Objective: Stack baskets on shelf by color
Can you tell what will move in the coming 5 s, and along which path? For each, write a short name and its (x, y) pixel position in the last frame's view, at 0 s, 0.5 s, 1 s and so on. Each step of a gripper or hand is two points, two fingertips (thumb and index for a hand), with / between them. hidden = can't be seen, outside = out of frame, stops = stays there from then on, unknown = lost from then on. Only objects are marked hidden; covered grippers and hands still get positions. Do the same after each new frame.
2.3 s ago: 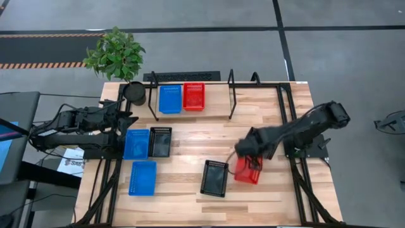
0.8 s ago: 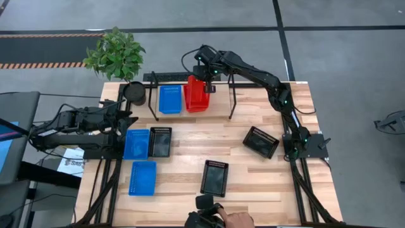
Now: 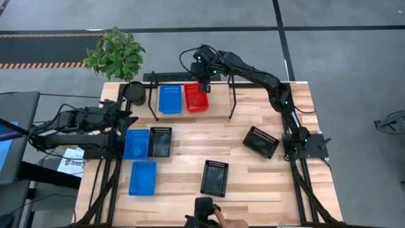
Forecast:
blue plastic basket: (142, 178) (142, 178) (142, 178) (142, 178) (142, 178) (142, 178) (144, 181) (145, 186) (147, 190) stops
blue plastic basket: (137, 144) (137, 144) (137, 144) (137, 144) (137, 144) (137, 144) (137, 144) (137, 144) (137, 144) (156, 146) (187, 150)
black plastic basket: (160, 142) (160, 142) (160, 142) (160, 142) (160, 142) (160, 142) (160, 142) (160, 142) (160, 142) (178, 141) (211, 139)
robot's left gripper: (133, 113)/(138, 118) (133, 119)/(138, 124) (138, 131)/(142, 136) (138, 129)/(143, 134) (138, 129)/(143, 133) (138, 128)/(143, 132) (138, 128)/(143, 132) (138, 131)/(143, 135) (142, 140)/(145, 142) (155, 145)/(155, 145) (193, 150)/(193, 150)
robot's right gripper: (197, 80)/(197, 73) (202, 107)/(202, 102) (163, 148)/(162, 140) (161, 174)/(157, 165) (154, 177)/(150, 169) (150, 179)/(146, 171) (159, 179)/(156, 173) (178, 179)/(176, 173) (198, 170)/(196, 162) (209, 184)/(208, 175) (208, 181)/(207, 173)

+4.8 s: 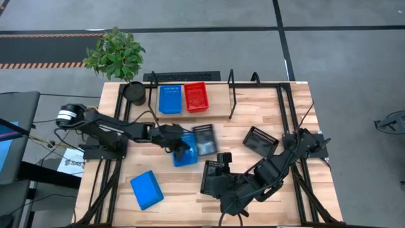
blue plastic basket: (147, 190) (147, 190) (147, 190) (147, 190) (147, 190) (151, 189) (160, 186) (170, 181) (168, 181) (167, 182) (170, 179)
black plastic basket: (205, 140) (220, 139) stops
robot's left gripper: (190, 147)/(190, 147) (161, 153)/(161, 153) (138, 188)/(138, 188) (127, 198)/(127, 198) (130, 192)/(130, 192) (136, 193)/(136, 193) (145, 186)/(145, 186) (157, 181)/(157, 181) (155, 186)/(155, 186) (157, 183)/(157, 183) (162, 180)/(162, 180)
robot's right gripper: (209, 184)/(208, 176) (206, 178)/(206, 170) (177, 186)/(176, 179) (162, 182)/(162, 175) (161, 183)/(161, 178) (161, 184)/(161, 178) (162, 183)/(162, 177) (163, 185)/(162, 179) (182, 182)/(182, 177) (176, 185)/(176, 179) (177, 179)/(177, 173)

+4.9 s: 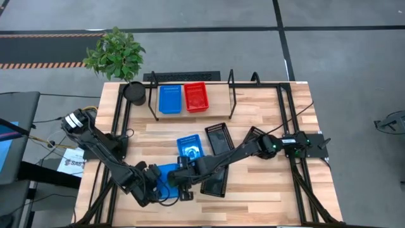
blue plastic basket: (168, 181) (179, 168) (181, 167) (181, 167) (181, 167) (181, 167) (181, 166) (179, 163) (177, 145) (173, 103) (172, 91)
blue plastic basket: (190, 151) (194, 149) (195, 148) (195, 148) (195, 148) (195, 148) (196, 148) (195, 138) (194, 131) stops
black plastic basket: (220, 139) (220, 139) (220, 139) (220, 139) (220, 139) (220, 139) (220, 139) (225, 136) (228, 134) stops
robot's left gripper: (161, 181)/(161, 181) (171, 175)/(171, 175) (162, 180)/(162, 180) (168, 154)/(169, 158) (156, 174)/(154, 181) (149, 172)/(147, 178) (149, 172)/(147, 178) (149, 171)/(147, 178) (146, 174)/(143, 180) (143, 165)/(141, 171) (144, 161)/(142, 167)
robot's right gripper: (176, 182)/(176, 176) (174, 163)/(174, 156) (191, 166)/(191, 160) (210, 169)/(212, 161) (186, 167)/(188, 155) (184, 166)/(186, 156) (181, 167)/(182, 159) (180, 166)/(181, 164) (171, 160)/(171, 159) (180, 111)/(179, 111) (183, 93)/(183, 93)

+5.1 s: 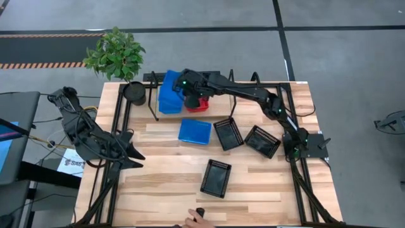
blue plastic basket: (171, 89) (172, 89) (172, 91) (171, 91) (171, 91) (171, 96) stops
human hand: (183, 227)/(189, 211) (180, 226)/(187, 206) (178, 225)/(186, 202) (176, 223)/(185, 200) (174, 221)/(186, 198) (171, 223)/(188, 200) (180, 225)/(186, 205) (189, 226)/(185, 210) (189, 227)/(186, 212) outside outside
robot's left gripper: (144, 160)/(142, 166) (145, 152)/(143, 158) (145, 151)/(143, 157) (145, 151)/(143, 157) (144, 150)/(143, 156) (144, 150)/(143, 156) (144, 151)/(143, 157) (145, 149)/(144, 155) (145, 149)/(144, 155) (145, 149)/(144, 155) (145, 145)/(145, 152)
robot's right gripper: (184, 93)/(184, 92) (184, 91)/(183, 91) (183, 93)/(182, 93) (180, 94)/(179, 94) (182, 92)/(180, 91) (183, 94)/(176, 91) (173, 78)/(170, 70) (174, 80)/(174, 74) (175, 74)/(175, 69) (211, 120)/(210, 115) (220, 144)/(215, 139)

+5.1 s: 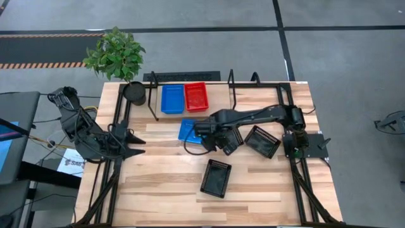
blue plastic basket: (195, 132) (195, 132) (195, 132) (195, 132) (195, 132) (195, 132) (195, 132) (194, 132) (185, 123) (170, 72) (168, 81)
robot's right gripper: (219, 144)/(214, 139) (214, 141)/(208, 134) (212, 141)/(206, 133) (213, 139)/(206, 133) (212, 139)/(205, 134) (215, 137)/(208, 132) (213, 135)/(206, 131) (210, 134)/(207, 132) (198, 142)/(198, 142) (176, 92)/(176, 92) (174, 93)/(174, 93)

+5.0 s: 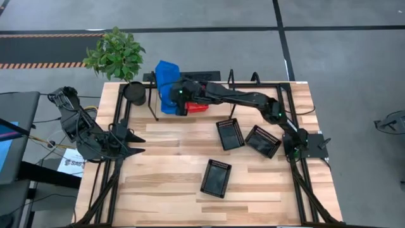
blue plastic basket: (168, 81) (171, 84) (174, 90) (175, 93) (173, 97) (172, 99) (172, 99) (172, 99) (174, 95) stops
robot's right gripper: (174, 93)/(174, 93) (177, 95)/(177, 95) (180, 103)/(180, 102) (179, 106)/(180, 104) (177, 106)/(178, 103) (174, 107)/(175, 100) (163, 106)/(165, 102) (162, 104)/(163, 100) (170, 105)/(171, 102) (194, 103)/(196, 99) (234, 142)/(235, 134)

